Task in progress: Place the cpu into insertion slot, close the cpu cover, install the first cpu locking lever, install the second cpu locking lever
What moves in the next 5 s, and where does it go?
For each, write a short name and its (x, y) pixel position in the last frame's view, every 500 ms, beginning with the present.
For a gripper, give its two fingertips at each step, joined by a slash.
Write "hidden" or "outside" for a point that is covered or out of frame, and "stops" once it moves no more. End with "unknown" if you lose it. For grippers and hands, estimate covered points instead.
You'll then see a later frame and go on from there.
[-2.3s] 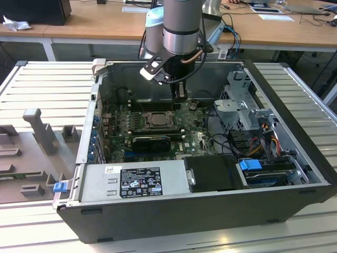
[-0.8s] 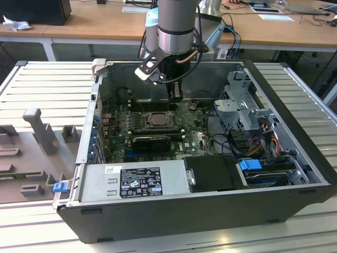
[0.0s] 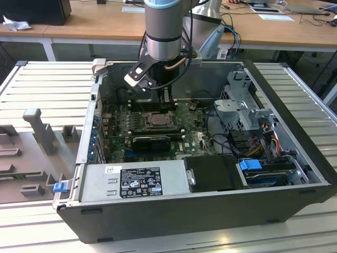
gripper: (166, 113)/(166, 113) (162, 113)/(162, 113) (161, 113)/(161, 112) (161, 112)/(161, 112) (161, 112)/(161, 112) (161, 111)/(161, 111) (161, 110)/(161, 110) (161, 108)/(161, 108) (161, 106)/(161, 106) stops

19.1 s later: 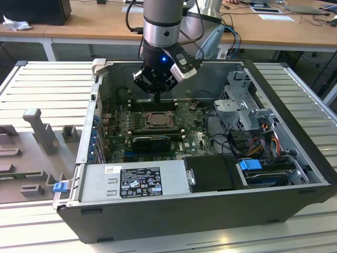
second metal CPU locking lever: (141, 105) (141, 105) (141, 105) (141, 105) (141, 105) (141, 105) (141, 105) (143, 105) (144, 105) (146, 104) (153, 107)
gripper: (156, 103)/(156, 103) (153, 103)/(153, 103) (150, 103)/(150, 103) (149, 103)/(148, 103) (146, 103)/(145, 103) (138, 104)/(138, 104) (135, 104)/(134, 104) (133, 103)/(133, 103) (133, 100)/(133, 100) (142, 100)/(141, 100) (151, 101)/(150, 101)

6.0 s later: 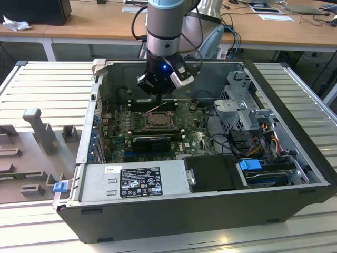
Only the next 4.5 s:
gripper: (158, 103)/(158, 103) (159, 104)/(159, 104) (161, 105)/(161, 105) (162, 106)/(162, 107) stops

